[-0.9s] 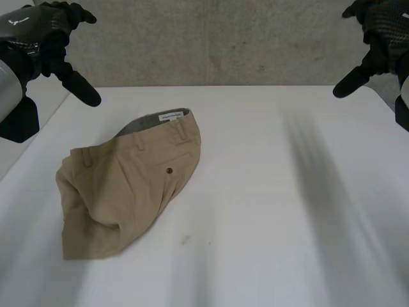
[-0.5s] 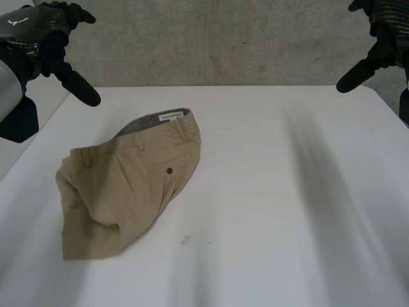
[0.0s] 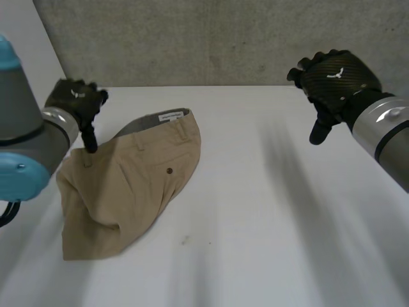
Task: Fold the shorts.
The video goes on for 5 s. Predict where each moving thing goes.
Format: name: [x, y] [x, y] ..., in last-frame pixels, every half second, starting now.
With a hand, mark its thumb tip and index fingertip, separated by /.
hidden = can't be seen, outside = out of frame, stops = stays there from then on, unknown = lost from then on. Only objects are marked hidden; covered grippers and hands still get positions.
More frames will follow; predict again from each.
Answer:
khaki shorts: [127, 182] [129, 182] [128, 182] [128, 183] [135, 185] [148, 189] [162, 193] [170, 196] stops
left black-gloved robot hand: [93, 151]/[105, 95] [109, 146]/[119, 107] [143, 148]/[152, 101] [133, 155]/[142, 118] [114, 172]/[122, 146] [123, 202]/[132, 163] [133, 232]/[142, 181] [139, 261]/[149, 203] [140, 288]/[152, 232] [140, 303]/[153, 247] [137, 287]/[148, 245]
right black-gloved robot hand: [314, 142]/[289, 77] [311, 143]/[286, 80] [316, 137]/[293, 73] [317, 137]/[294, 73] [313, 150]/[288, 90] [304, 175]/[275, 124] [295, 199]/[261, 158] [289, 211]/[254, 177] [287, 202]/[258, 174] [286, 197]/[260, 172] [286, 196]/[260, 171]

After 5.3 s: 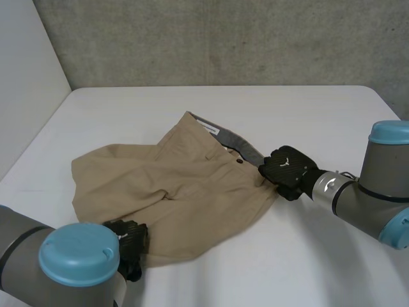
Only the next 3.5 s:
khaki shorts: [170, 194] [162, 193] [154, 193] [147, 187] [167, 183] [203, 184] [208, 174] [214, 146]
left black-gloved robot hand: [136, 276]/[144, 244] [118, 214]/[124, 189] [99, 151]/[104, 134] [93, 138]/[97, 123] [100, 151]/[104, 135] [123, 156]/[127, 142] [137, 144]/[142, 126] [138, 164]/[143, 138]
right black-gloved robot hand: [286, 196]/[261, 171] [275, 210]/[252, 173] [264, 224]/[243, 174] [247, 224]/[231, 181] [265, 190]/[249, 161] [292, 144]/[276, 123] [268, 150]/[254, 130] [267, 163]/[251, 142]

